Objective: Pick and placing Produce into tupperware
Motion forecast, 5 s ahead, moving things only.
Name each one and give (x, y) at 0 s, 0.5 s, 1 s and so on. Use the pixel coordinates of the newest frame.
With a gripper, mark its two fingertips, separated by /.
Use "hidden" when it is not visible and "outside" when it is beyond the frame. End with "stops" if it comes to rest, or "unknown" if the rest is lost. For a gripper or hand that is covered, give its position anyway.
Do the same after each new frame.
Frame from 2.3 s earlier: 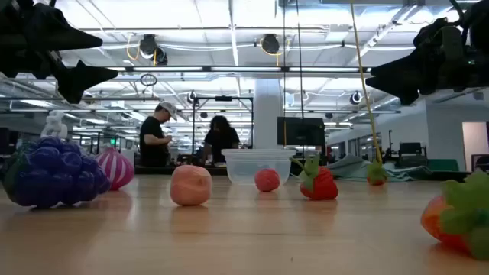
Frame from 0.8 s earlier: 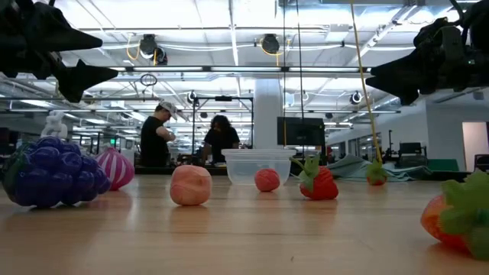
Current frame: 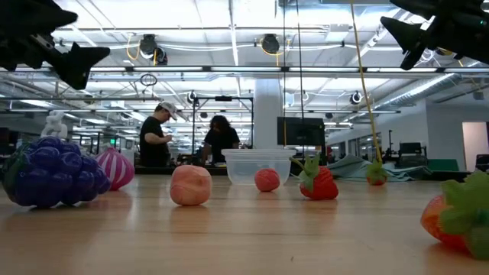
pink striped toy onion: (113, 170) (113, 170) (113, 170) (113, 170) (113, 170) (113, 170) (113, 170) (116, 170) (118, 170) (134, 154) (159, 127)
robot's left gripper: (109, 52)/(75, 19) (120, 29)/(107, 2) outside outside (164, 54)/(181, 47) (133, 98)/(154, 94) (96, 153)/(113, 160) (106, 172)/(123, 179) (110, 172)/(128, 178) stops
robot's right gripper: (386, 12)/(377, 29) outside outside (334, 14)/(340, 10) (345, 22)/(352, 18) (349, 24)/(355, 19) (352, 21)/(359, 17) stops

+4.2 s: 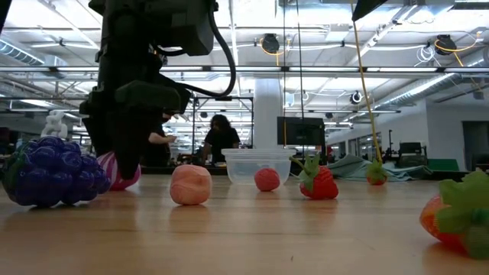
pink striped toy onion: (118, 170) (144, 143) (169, 116) (193, 98) (209, 116) (226, 134) (240, 149) (244, 151) (248, 155) (249, 157) (251, 152)
robot's left gripper: (110, 172)/(128, 178) (114, 173)/(128, 178) (121, 161)/(139, 163) (210, 95)/(229, 77) (245, 129)/(262, 117) (240, 149)/(257, 145) (238, 149)/(256, 146) (243, 147)/(261, 144) (245, 161)/(263, 158) stops

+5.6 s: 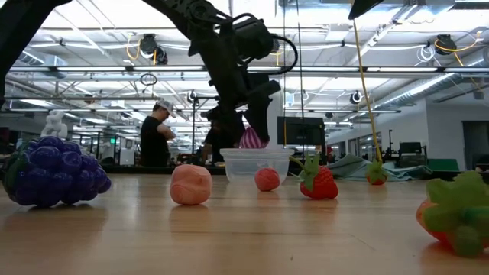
pink striped toy onion: (254, 141) (254, 141) (252, 144) (250, 146) (249, 148) (248, 149) (244, 151) (240, 154) (245, 159) (253, 164) (259, 168)
robot's left gripper: (250, 143)/(266, 139) (252, 142)/(267, 139) (246, 147)/(263, 144) (245, 149)/(261, 147) (244, 149)/(260, 148) (244, 149)/(260, 148) (243, 149)/(260, 148) (239, 153)/(256, 152) (243, 153)/(260, 151) (242, 153)/(264, 150) (253, 141)/(277, 134)

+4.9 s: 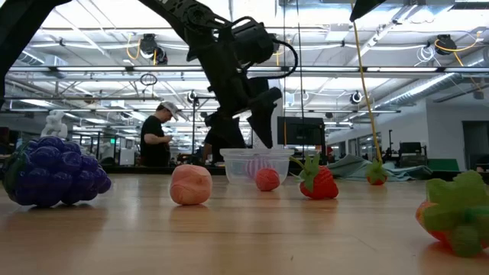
robot's left gripper: (248, 149)/(271, 145) (250, 78)/(270, 59) (210, 32)/(222, 9) (206, 37)/(217, 18) (207, 41)/(218, 26) stops
robot's right gripper: (349, 21)/(356, 17) (350, 26)/(356, 23) (350, 50)/(349, 55) (383, 125)/(381, 127) (372, 132)/(373, 135) (369, 148)/(375, 152) (375, 164)/(382, 167) (376, 178)/(381, 179) stops

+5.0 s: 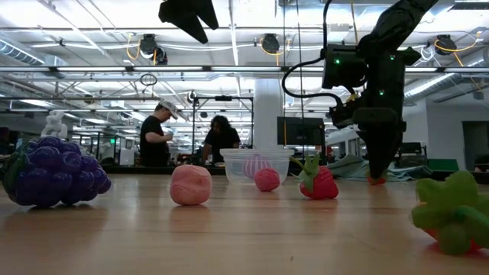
small toy strawberry: (376, 174) (376, 174) (374, 171) (323, 124) (280, 90) (269, 109) (258, 128) (255, 137) (258, 141) (260, 146) (262, 152)
robot's left gripper: (206, 43)/(216, 30) (207, 43)/(216, 30) (207, 43)/(216, 30) (199, 49)/(205, 41) (184, 46)/(187, 45) (154, 24)/(159, 17) (148, 28)/(153, 23) stops
robot's right gripper: (376, 178)/(379, 179) (376, 178)/(379, 178) (372, 173)/(374, 174) (319, 125)/(322, 130) (275, 88)/(277, 96) (255, 118)/(257, 124) (256, 128)/(259, 133) (256, 141)/(258, 145) (257, 142)/(259, 146) (264, 152)/(266, 156) (264, 154)/(267, 157)

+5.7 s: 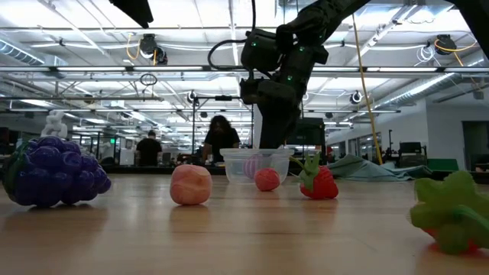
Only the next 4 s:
purple toy grapes: (55, 173) (55, 173) (55, 173) (55, 173) (55, 173) (55, 172) (64, 171) (90, 172) (91, 172)
robot's left gripper: (148, 29)/(152, 23) (150, 28)/(156, 19) (161, 34)/(167, 15) (94, 45)/(100, 6) (70, 114)/(73, 103) (65, 140)/(64, 139) (53, 166)/(54, 172) (55, 200)/(53, 208) (70, 197)/(69, 205)
robot's right gripper: (261, 153)/(265, 157) (247, 96)/(249, 105) (297, 39)/(295, 51) (311, 43)/(307, 55) (325, 71)/(320, 80) (333, 88)/(327, 96) (331, 87)/(326, 96) (328, 86)/(323, 95) (324, 85)/(320, 93)

